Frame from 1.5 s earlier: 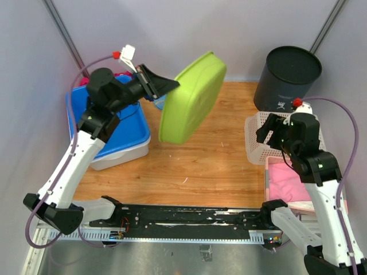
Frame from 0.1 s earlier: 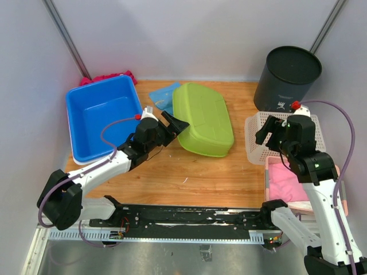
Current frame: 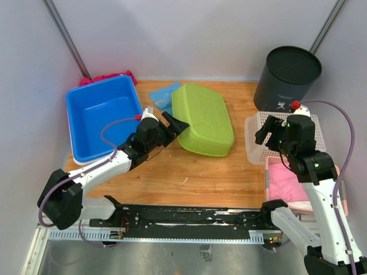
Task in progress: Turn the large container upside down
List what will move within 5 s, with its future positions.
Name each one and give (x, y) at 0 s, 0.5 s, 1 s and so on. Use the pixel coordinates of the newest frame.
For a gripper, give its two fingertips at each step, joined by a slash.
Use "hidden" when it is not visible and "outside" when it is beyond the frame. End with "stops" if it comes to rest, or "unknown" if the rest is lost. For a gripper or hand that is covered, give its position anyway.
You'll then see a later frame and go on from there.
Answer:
green plastic tub: (203, 120) (204, 122) (205, 124) (216, 117) (217, 111) stops
blue plastic tub: (107, 119) (107, 119) (107, 119) (107, 119) (107, 119) (107, 119) (107, 119) (106, 117) (110, 110) (134, 100) (154, 91)
large white plastic tub: (110, 126) (110, 126) (110, 126) (110, 126) (110, 126) (110, 126) (110, 126) (110, 125) (112, 123) (118, 120) (120, 118)
robot's left gripper: (177, 134)/(188, 124) (184, 130)/(199, 124) (175, 124)/(191, 118) (190, 123)/(206, 119) (193, 109)/(209, 106) (165, 90)/(186, 90) (125, 122)/(144, 118) (139, 120)/(145, 119) (129, 107)/(134, 105) (131, 87)/(135, 86) (143, 78)/(146, 78)
robot's right gripper: (258, 133)/(276, 139) (256, 135)/(274, 141) (257, 138)/(275, 143) (258, 141)/(276, 146) (254, 146)/(271, 150) (245, 147)/(261, 151) (234, 145)/(249, 149) stops

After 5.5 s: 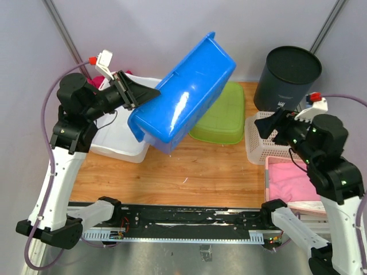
blue plastic tub: (182, 95) (207, 134) (205, 150) (203, 159) (202, 168) (203, 171) (202, 168) (201, 157) (200, 149) (200, 155) (202, 157)
robot's left gripper: (157, 91)/(159, 90) (179, 123)/(180, 123) (181, 148)/(182, 147) (182, 150)/(182, 150) (182, 151)/(183, 151) (182, 152)/(182, 152) (178, 144)/(183, 146) (170, 129)/(181, 133) (159, 119)/(174, 125) (159, 117)/(174, 123) (161, 115)/(175, 122)
robot's right gripper: (256, 120)/(273, 123) (283, 113)/(304, 116) (244, 128)/(260, 119) (224, 147)/(229, 134) (223, 149)/(225, 141) (223, 152)/(224, 148) (221, 150)/(222, 148) (213, 137)/(215, 136) (216, 145)/(217, 145) (212, 141)/(213, 142) (217, 142)/(218, 144)

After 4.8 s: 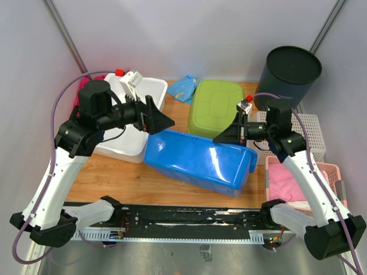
blue plastic tub: (200, 162) (205, 150) (206, 148) (206, 148) (206, 148) (206, 149) (204, 157) (202, 171) (193, 171) (190, 173) (189, 173)
robot's left gripper: (160, 115)/(174, 122) (165, 123)/(177, 130) (169, 128)/(181, 134) (169, 127)/(181, 133) (169, 126)/(181, 132) (170, 128)/(182, 133) (170, 126)/(181, 133) (167, 118)/(178, 127) (167, 124)/(178, 132) (165, 129)/(178, 134) (158, 132)/(175, 135)
robot's right gripper: (214, 141)/(214, 143) (223, 137)/(224, 139) (226, 138)/(233, 137) (226, 137)/(237, 122) (220, 138)/(229, 123) (221, 132)/(222, 130) (217, 134)/(217, 134) (218, 140)/(218, 140) (216, 140)/(217, 140) (223, 145)/(230, 143) (236, 151)/(250, 153)

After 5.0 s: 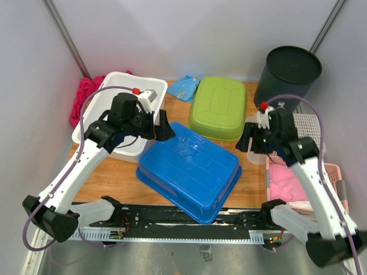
blue plastic tub: (189, 172) (189, 172) (190, 170) (202, 171) (206, 171) stops
large white plastic tub: (120, 116) (120, 116) (120, 116) (120, 116) (120, 116) (124, 116) (135, 113) (146, 110) (143, 108) (135, 110) (127, 110)
robot's left gripper: (158, 131)/(175, 134) (162, 138)/(180, 142) (173, 154)/(190, 159) (188, 166)/(204, 173) (158, 117)/(180, 122) (143, 123)/(161, 127) (154, 124)/(157, 125) (160, 97)/(163, 97) (144, 93)/(143, 91) (117, 99)/(116, 97) (104, 113)/(102, 99)
robot's right gripper: (236, 146)/(251, 147) (227, 169)/(235, 178) (231, 157)/(237, 163) (237, 143)/(248, 149) (241, 135)/(255, 140) (243, 144)/(257, 149) (244, 145)/(258, 151) (242, 145)/(256, 151) (242, 147)/(255, 152) stops

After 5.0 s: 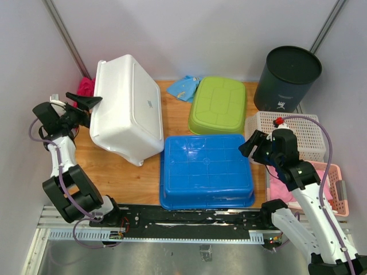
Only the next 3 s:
large white plastic tub: (127, 110) (129, 121) (130, 125) stops
robot's left gripper: (101, 114)/(101, 99) (89, 133)/(98, 117) (89, 116)/(105, 102) (145, 123)/(165, 121) (139, 136)/(159, 137) (127, 134)/(148, 133) (125, 134)/(145, 132)
robot's right gripper: (240, 147)/(254, 152) (239, 148)/(253, 153) (238, 148)/(251, 153) (263, 135)/(282, 144) (291, 143)/(312, 156) stops

